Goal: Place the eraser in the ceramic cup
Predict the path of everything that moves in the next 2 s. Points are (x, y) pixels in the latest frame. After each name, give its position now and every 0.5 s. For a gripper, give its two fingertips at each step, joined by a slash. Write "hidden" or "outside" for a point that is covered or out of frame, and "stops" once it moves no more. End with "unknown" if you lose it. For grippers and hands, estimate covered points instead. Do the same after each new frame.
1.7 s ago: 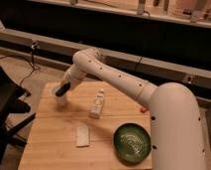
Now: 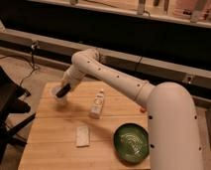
black eraser: (63, 91) (62, 89) (60, 86) (58, 85) (57, 85)
robot's right gripper: (73, 93)/(62, 86) (69, 89)/(64, 86) (64, 84)/(64, 83) (62, 83)/(61, 82) (64, 86)/(56, 79)

